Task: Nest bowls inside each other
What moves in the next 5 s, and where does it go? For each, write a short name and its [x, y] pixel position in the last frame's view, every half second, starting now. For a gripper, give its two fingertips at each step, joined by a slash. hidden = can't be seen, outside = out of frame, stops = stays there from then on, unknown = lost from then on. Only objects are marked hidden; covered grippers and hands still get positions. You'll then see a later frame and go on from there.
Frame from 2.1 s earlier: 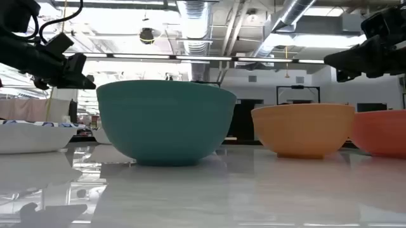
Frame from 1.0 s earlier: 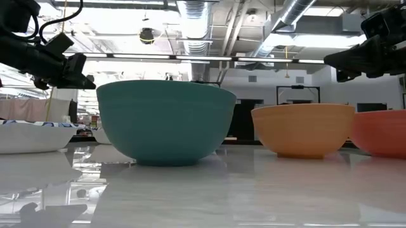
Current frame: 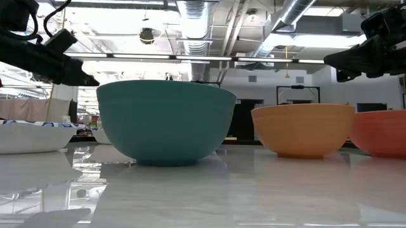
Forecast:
robot's left gripper: [99, 81]/[99, 81] [106, 78]/[106, 78] [98, 59]/[98, 59] [109, 70]/[109, 70] [110, 64]/[110, 64] [108, 23]/[105, 14] [122, 44]/[124, 39] [125, 70]/[127, 70] [111, 83]/[111, 84] [77, 89]/[69, 85] [80, 103]/[72, 101]
robot's right gripper: [327, 63]/[326, 64] [325, 57]/[324, 58] [324, 44]/[323, 45] [325, 48]/[323, 49] [327, 16]/[325, 17] outside outside [275, 27]/[277, 31] [255, 42]/[258, 44] [250, 49]/[254, 50] [250, 48]/[253, 50]

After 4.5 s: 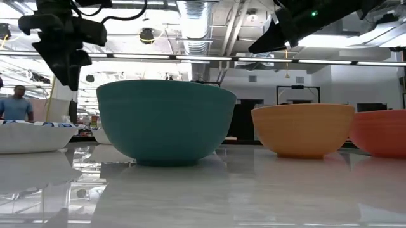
blue-patterned paper bowl: [30, 136] [31, 136] [32, 136] [29, 136] [38, 136] [81, 114] [138, 74] [172, 52] [183, 49] [190, 54] hidden
robot's left gripper: [77, 89]/[69, 85] [80, 103]/[72, 101] [81, 124]/[74, 126] [72, 131]/[63, 131] [74, 132]/[74, 132] [111, 93]/[111, 93] [143, 55]/[143, 55] [168, 34]/[168, 34] [176, 28]/[176, 28] [172, 31]/[173, 31] [160, 45]/[164, 44]
robot's right gripper: [250, 49]/[254, 50] [250, 48]/[253, 50] [250, 48]/[253, 50] [250, 49]/[253, 51] [250, 48]/[253, 50] [249, 48]/[253, 52] [239, 41]/[244, 48] [213, 29]/[219, 37] [213, 38]/[217, 46] [215, 53]/[215, 53] [226, 74]/[226, 74]

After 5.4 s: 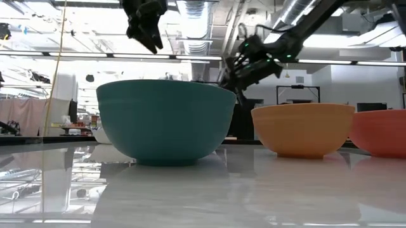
robot's left gripper: [156, 54]/[161, 50] [154, 62]/[160, 57] [148, 71]/[155, 66] [144, 73]/[151, 69] [138, 82]/[145, 81] [126, 101]/[134, 104] [117, 121]/[124, 123] [112, 123]/[120, 124] [109, 122]/[117, 125] [110, 124]/[118, 126] [108, 140]/[116, 141]
robot's right gripper: [210, 96]/[210, 96] [216, 108]/[216, 108] [214, 126]/[214, 126] [210, 123]/[213, 127] [208, 116]/[214, 126] [212, 120]/[219, 126] [211, 121]/[218, 126] [209, 121]/[215, 126] [211, 122]/[217, 128] [214, 115]/[220, 120] [213, 114]/[220, 119]

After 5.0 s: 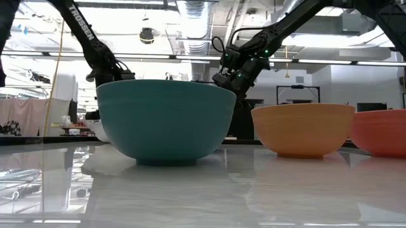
blue-patterned paper bowl: [114, 130] [121, 114] [129, 98] [136, 84] [143, 75] [148, 73] [153, 72] [155, 72] hidden hidden hidden
robot's left gripper: [108, 140]/[116, 141] [112, 139]/[113, 139] [115, 111]/[115, 111] [124, 82]/[124, 82] [132, 77]/[133, 77] [137, 74]/[137, 74] [139, 73]/[139, 73] [144, 73]/[144, 73] [144, 74]/[147, 72] [141, 77]/[147, 74] [141, 77]/[147, 74]
robot's right gripper: [213, 114]/[220, 119] [212, 113]/[219, 119] [208, 110]/[216, 116] [183, 78]/[188, 89] [172, 53]/[175, 66] [174, 62]/[179, 73] [176, 65]/[181, 76] [178, 77]/[181, 82] [187, 95]/[187, 95] [207, 108]/[207, 108] [208, 105]/[208, 105]

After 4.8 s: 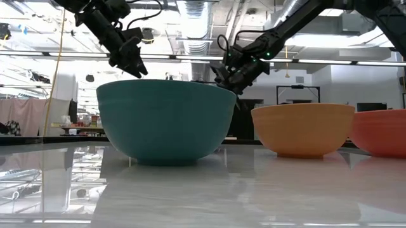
robot's left gripper: [141, 76]/[147, 74] [139, 77]/[145, 75] [135, 77]/[142, 76] [136, 77]/[143, 75] [135, 78]/[142, 76] [135, 78]/[142, 75] [133, 72]/[140, 70] stops
robot's right gripper: [209, 107]/[209, 107] [207, 103]/[207, 103] [207, 110]/[207, 110] [206, 119]/[207, 120] [203, 116]/[209, 123] [210, 108]/[216, 115] [221, 108]/[222, 108] [219, 114]/[219, 114] [221, 113]/[221, 113] [218, 106]/[218, 106] [213, 105]/[213, 105]

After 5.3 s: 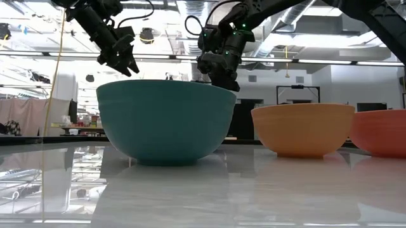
robot's left gripper: [131, 75]/[138, 72] [131, 75]/[138, 72] [137, 72]/[143, 67] [141, 69]/[146, 61] [141, 70]/[145, 61] [145, 65]/[149, 55] stops
robot's right gripper: [212, 106]/[212, 106] [212, 114]/[212, 114] [198, 107]/[198, 107] [203, 102]/[203, 102] [229, 68]/[230, 68] [241, 54]/[241, 54] [211, 91]/[211, 91] [205, 99]/[205, 99] [209, 108]/[209, 108] stops

